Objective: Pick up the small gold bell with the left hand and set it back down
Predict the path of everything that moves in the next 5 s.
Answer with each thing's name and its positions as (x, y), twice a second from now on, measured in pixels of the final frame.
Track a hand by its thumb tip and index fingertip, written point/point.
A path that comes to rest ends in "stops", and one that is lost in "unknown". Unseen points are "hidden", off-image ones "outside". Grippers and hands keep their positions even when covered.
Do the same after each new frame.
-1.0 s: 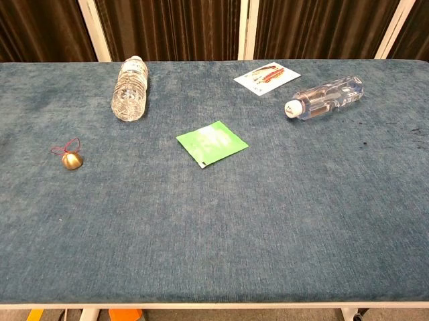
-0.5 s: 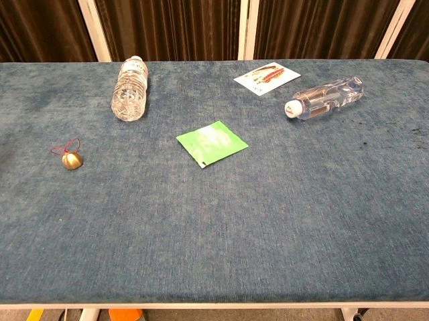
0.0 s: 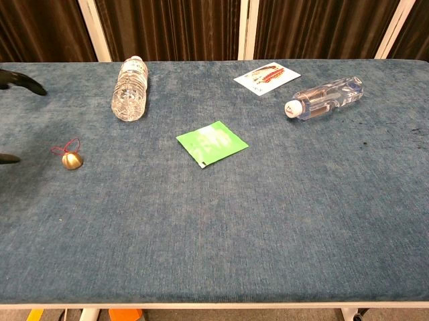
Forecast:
small gold bell with red string: (72, 159) (72, 159) (72, 159) (72, 159) (72, 159) (72, 159) (72, 159) (72, 159) (53, 118) (12, 80) (22, 99)
left robot hand: (19, 159)/(45, 94) (51, 171)/(73, 122) (61, 156)/(76, 132) (66, 157)/(77, 141) (67, 156)/(74, 145) (67, 156)/(72, 148) (67, 154)/(69, 150) (67, 154)/(68, 150) (44, 112)/(46, 108) (3, 74)/(3, 70) (15, 92)/(15, 88)

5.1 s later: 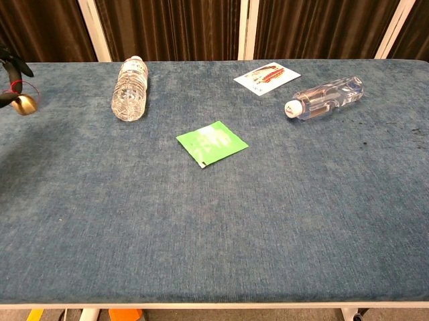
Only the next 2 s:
small gold bell with red string: (24, 103) (41, 120) (65, 157) (66, 160) (66, 160)
left robot hand: (17, 96)/(17, 92) (34, 114)/(35, 110) (60, 153)/(61, 149) (57, 153)/(61, 140) (39, 142)/(54, 95)

